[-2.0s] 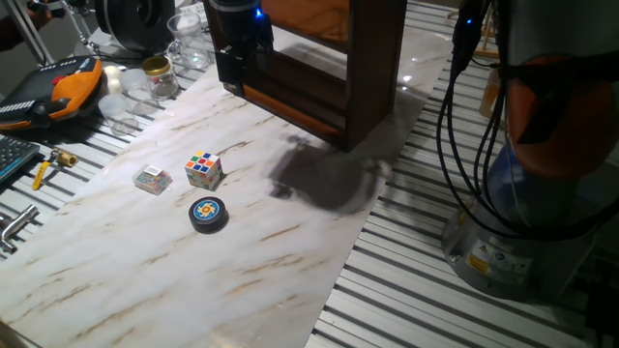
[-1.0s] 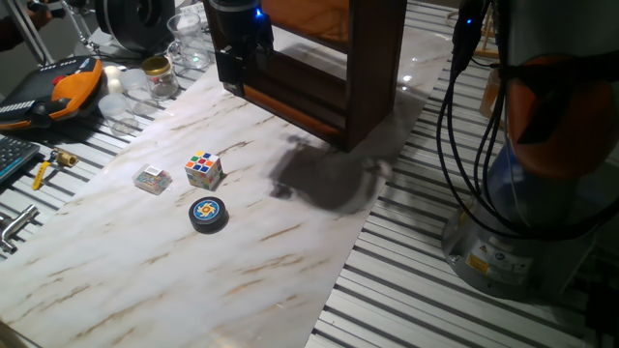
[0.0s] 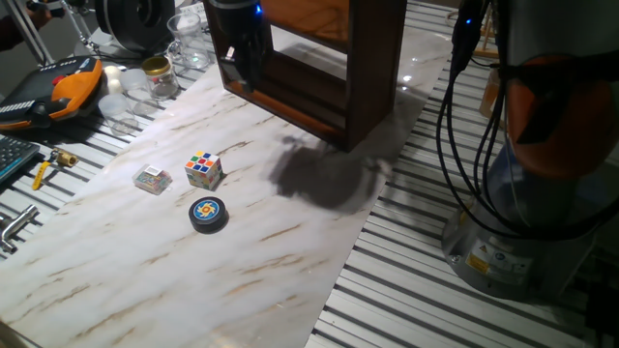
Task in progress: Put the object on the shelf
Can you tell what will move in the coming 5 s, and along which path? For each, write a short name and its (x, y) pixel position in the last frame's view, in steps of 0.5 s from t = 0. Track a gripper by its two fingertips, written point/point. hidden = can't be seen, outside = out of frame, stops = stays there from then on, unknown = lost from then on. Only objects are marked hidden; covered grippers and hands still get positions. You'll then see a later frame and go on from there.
gripper: (247, 90)/(255, 79) (249, 86)/(250, 84) (249, 86)/(249, 86) (249, 94)/(249, 94) (251, 113)/(251, 113) (250, 121)/(250, 121) (248, 131)/(248, 131) (247, 144)/(247, 144) (248, 153)/(248, 153) (251, 159)/(251, 159) (252, 162)/(252, 162)

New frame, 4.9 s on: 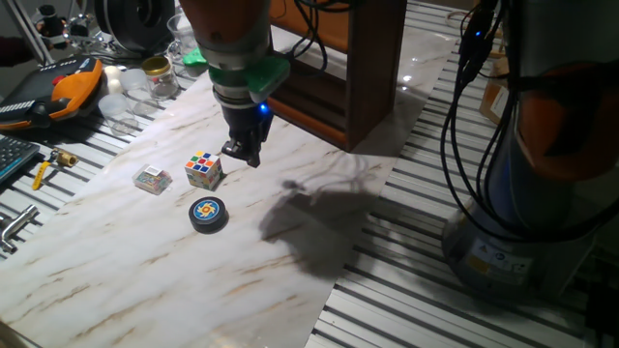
gripper: (252, 162)/(252, 162) (252, 162)/(252, 162) (252, 162)/(252, 162) (251, 163)/(251, 163) (241, 177)/(241, 177) (230, 187)/(230, 187) (221, 190)/(221, 190) (213, 192)/(213, 192) (208, 196)/(208, 196) (205, 196)/(205, 196) (203, 198)/(203, 198)

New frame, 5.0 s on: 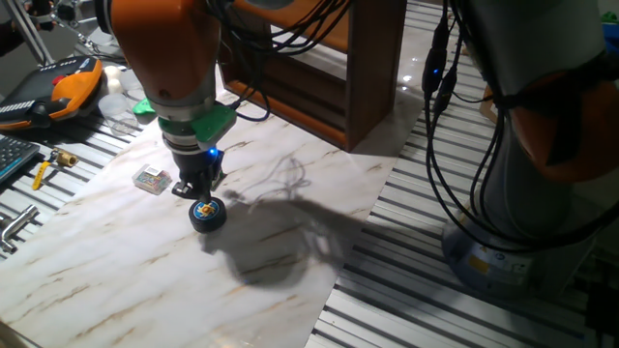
gripper: (203, 198)/(203, 198) (203, 200)/(203, 200) (203, 199)/(203, 199) (203, 199)/(203, 199) (199, 205)/(207, 196) (194, 213)/(211, 192) (189, 222)/(215, 191) (191, 222)/(216, 191) (191, 223)/(217, 193) stops

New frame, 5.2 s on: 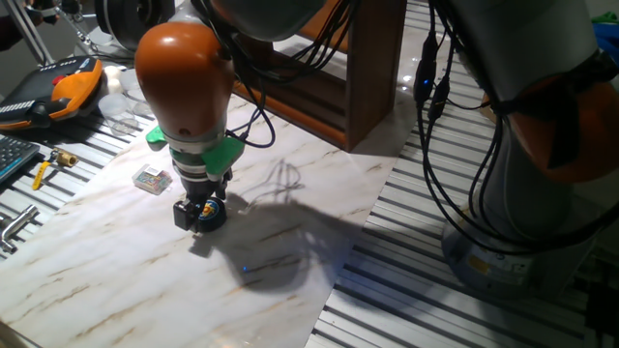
black hockey puck: (208, 215) (208, 215) (208, 215) (207, 215) (206, 211) (205, 201) (203, 188) (201, 176) (197, 171) stops
gripper: (192, 226)/(218, 197) (191, 227)/(217, 198) (191, 227)/(217, 198) (193, 225)/(215, 200) (194, 221)/(214, 197) (194, 212)/(214, 189) (194, 200)/(215, 176) (189, 185)/(210, 161) (185, 181)/(206, 157) stops

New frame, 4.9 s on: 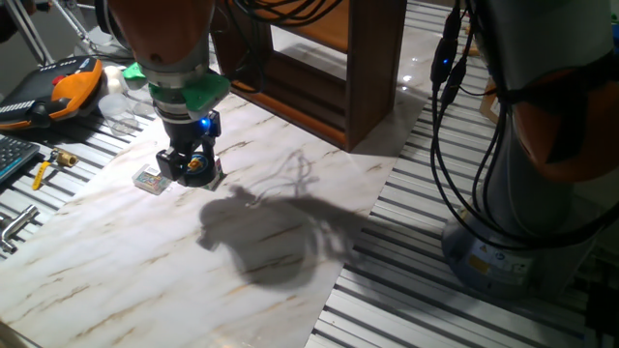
black hockey puck: (196, 169) (195, 170) (195, 169) (193, 155) (192, 133) (194, 110) (193, 100) (193, 100) (193, 100) (196, 83) (196, 49)
gripper: (183, 179)/(206, 156) (184, 180)/(206, 156) (184, 180)/(206, 156) (181, 167)/(203, 144) (180, 144)/(203, 122) (181, 121)/(204, 101) (181, 109)/(203, 89) (180, 109)/(204, 89) (181, 110)/(203, 88) (185, 93)/(205, 72) (188, 61)/(207, 42)

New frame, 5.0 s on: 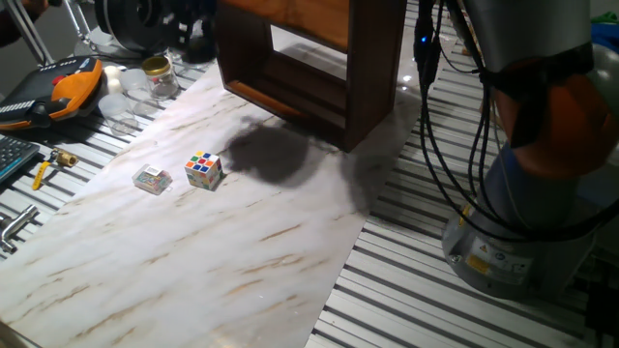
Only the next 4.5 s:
black hockey puck: (196, 49) (204, 28) (211, 14) (216, 7) (216, 7) (217, 7) (216, 7) hidden hidden hidden
gripper: (188, 61)/(207, 42) (196, 34)/(215, 16) (203, 21)/(222, 4) (207, 16)/outside (208, 15)/outside (207, 14)/outside (207, 14)/outside (212, 8)/outside outside outside

